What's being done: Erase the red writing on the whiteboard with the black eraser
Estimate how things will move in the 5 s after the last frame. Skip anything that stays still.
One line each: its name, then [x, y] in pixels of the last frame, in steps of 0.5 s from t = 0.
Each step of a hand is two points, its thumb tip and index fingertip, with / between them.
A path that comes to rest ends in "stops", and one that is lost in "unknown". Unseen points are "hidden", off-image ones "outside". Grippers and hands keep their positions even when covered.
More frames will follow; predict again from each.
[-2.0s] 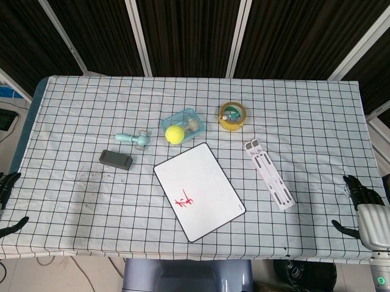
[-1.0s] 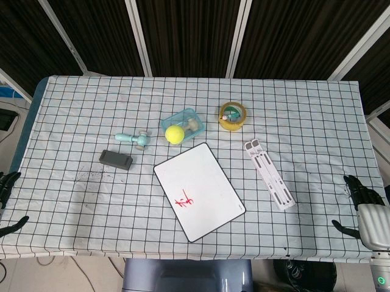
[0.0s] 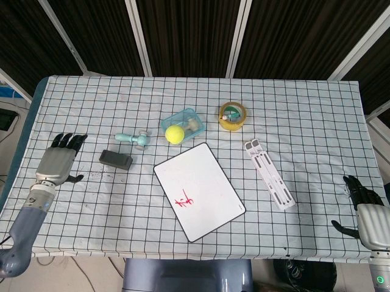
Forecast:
black eraser: [116, 160] [116, 160] [116, 160] [116, 160] [116, 160] [116, 160] [116, 159] [116, 158] [129, 163] [153, 177] [173, 184]
left robot hand: [83, 176]/[87, 135] [101, 167]/[108, 130] [115, 174]/[127, 142] [116, 170]/[126, 146] [114, 168]/[122, 146] [113, 167]/[121, 147] [113, 166]/[120, 148] [113, 165]/[120, 147] [124, 169]/[132, 151] [147, 183]/[158, 165] [165, 190]/[180, 173]

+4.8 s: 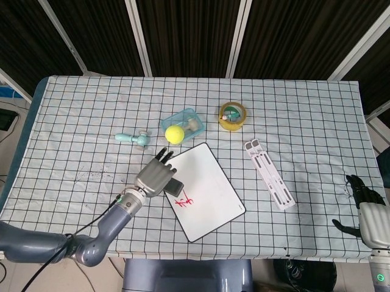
black eraser: [168, 184] [179, 186] [186, 189] [187, 192] [186, 196] [184, 203] [186, 201] [186, 190] [189, 186] [152, 170] [104, 166]
left robot hand: [161, 189]/[175, 172] [172, 190]/[187, 175] [179, 193]/[195, 179] [180, 197]/[196, 183] [179, 201]/[196, 187] [176, 207]/[194, 194] [179, 206]/[198, 192] [179, 194]/[196, 181] [181, 191]/[198, 176] [145, 176]/[160, 158] [99, 173]/[110, 154]

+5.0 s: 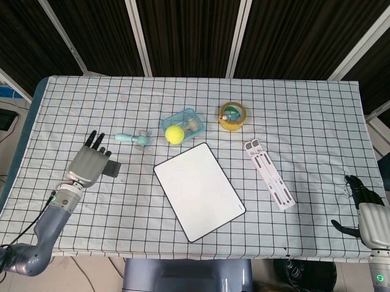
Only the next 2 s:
black eraser: [104, 166] [105, 170] [113, 170] stops
left robot hand: [99, 173]/[110, 154] [100, 176]/[111, 159] [107, 177]/[119, 159] [101, 184]/[118, 151] [69, 196]/[85, 156]

